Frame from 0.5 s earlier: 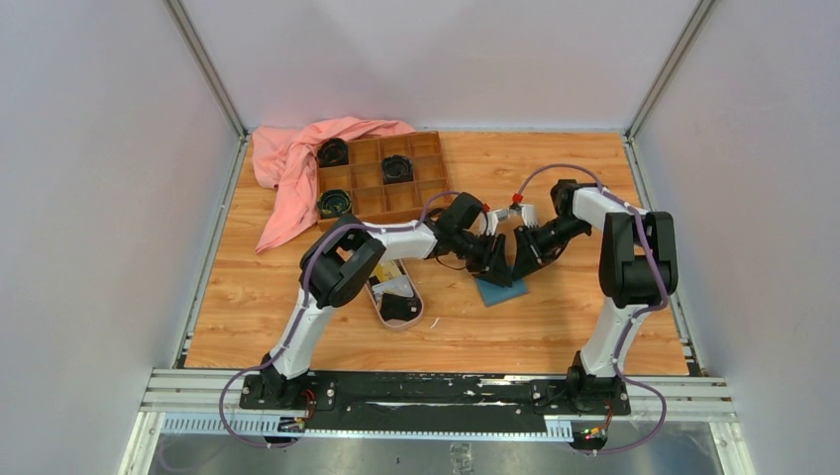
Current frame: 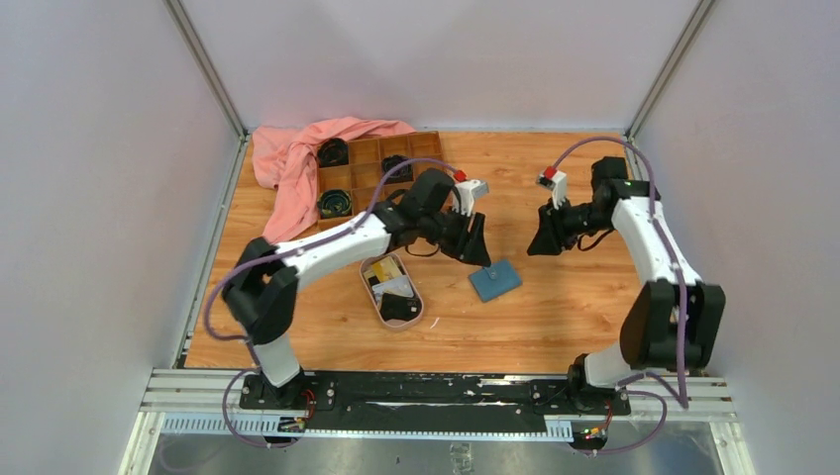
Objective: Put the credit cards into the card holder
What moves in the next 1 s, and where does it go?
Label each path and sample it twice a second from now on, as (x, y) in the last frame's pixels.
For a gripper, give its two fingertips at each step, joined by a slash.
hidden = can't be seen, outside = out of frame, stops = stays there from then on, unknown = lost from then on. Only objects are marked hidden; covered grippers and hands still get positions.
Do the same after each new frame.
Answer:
robot's left gripper: (479, 258)/(490, 263) (364, 206)/(399, 228) (310, 224)/(347, 244)
robot's right gripper: (528, 251)/(533, 246) (566, 212)/(606, 185) (572, 188)/(617, 170)

